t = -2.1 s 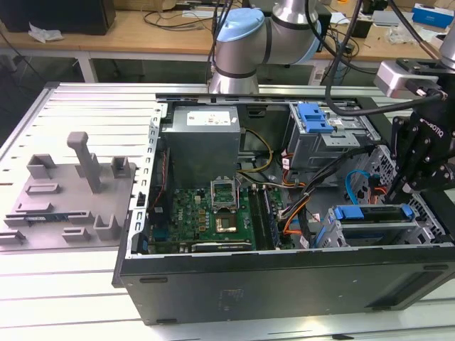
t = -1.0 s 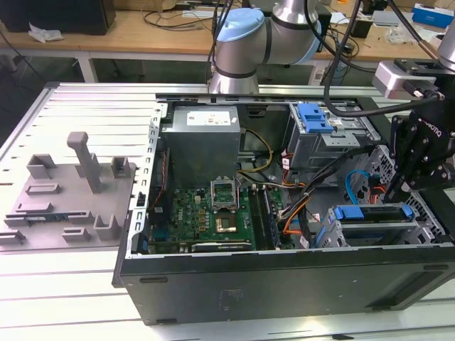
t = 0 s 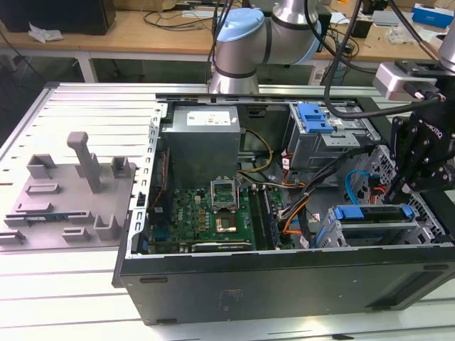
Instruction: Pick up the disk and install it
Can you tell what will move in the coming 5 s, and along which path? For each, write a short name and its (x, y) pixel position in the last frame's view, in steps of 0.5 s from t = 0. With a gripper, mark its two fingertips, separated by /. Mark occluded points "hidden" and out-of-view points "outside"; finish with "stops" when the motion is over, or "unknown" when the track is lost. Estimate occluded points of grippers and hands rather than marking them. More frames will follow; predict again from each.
gripper: (395, 197)/(397, 200) (395, 197)/(397, 201) (395, 197)/(397, 201) (395, 197)/(397, 201) (394, 198)/(397, 201) (394, 198)/(396, 202) (392, 201)/(394, 204) (392, 201)/(394, 204) (392, 202)/(394, 205) (391, 203)/(393, 206) (390, 205)/(392, 208)

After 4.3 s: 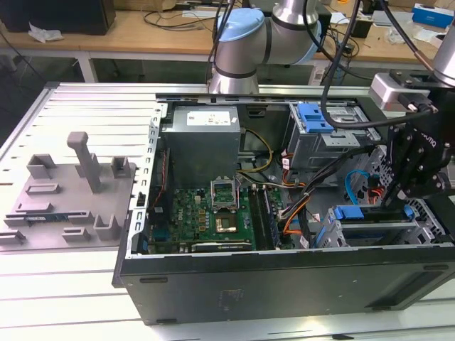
gripper: (391, 202)/(393, 206) (390, 203)/(392, 207) (389, 205)/(391, 209) (390, 201)/(394, 209) (394, 193)/(399, 201) (397, 186)/(401, 193) (396, 185)/(401, 192) (396, 185)/(401, 192) (396, 185)/(401, 192) (395, 181)/(400, 189) (399, 170)/(404, 176)

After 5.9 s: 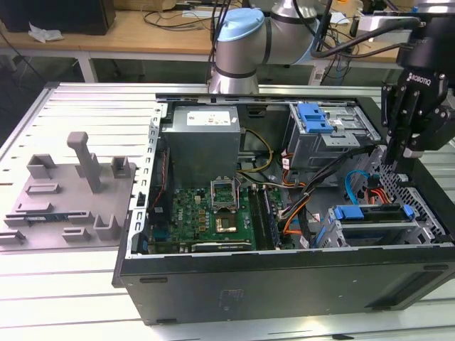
gripper: (393, 165)/(401, 172) (390, 164)/(399, 172) (383, 166)/(391, 174) (379, 168)/(387, 176) (377, 170)/(385, 178) (376, 172)/(383, 180) (373, 173)/(380, 181) (372, 175)/(379, 183) (372, 175)/(379, 184) (372, 176)/(379, 184) (374, 179)/(377, 182)

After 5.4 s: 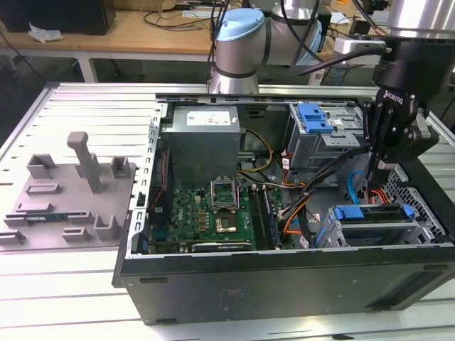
gripper: (374, 180)/(376, 182) (374, 180)/(376, 183) (374, 181)/(376, 183) (376, 184)/(378, 187) (377, 185)/(379, 188) (379, 188)/(381, 192) (379, 190)/(380, 194) (378, 193)/(380, 197) stops

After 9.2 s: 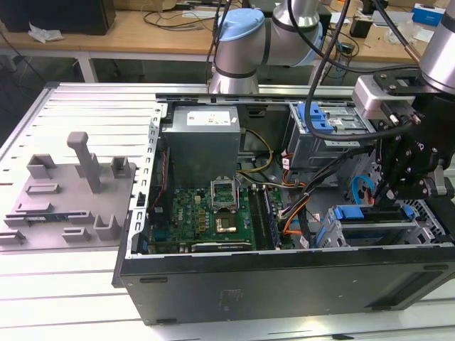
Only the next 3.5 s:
gripper: (381, 199)/(383, 203) (380, 200)/(382, 204) (380, 201)/(382, 205) (380, 202)/(382, 206) (379, 203)/(381, 207) (377, 198)/(384, 212) (380, 189)/(387, 204) (387, 183)/(387, 184)

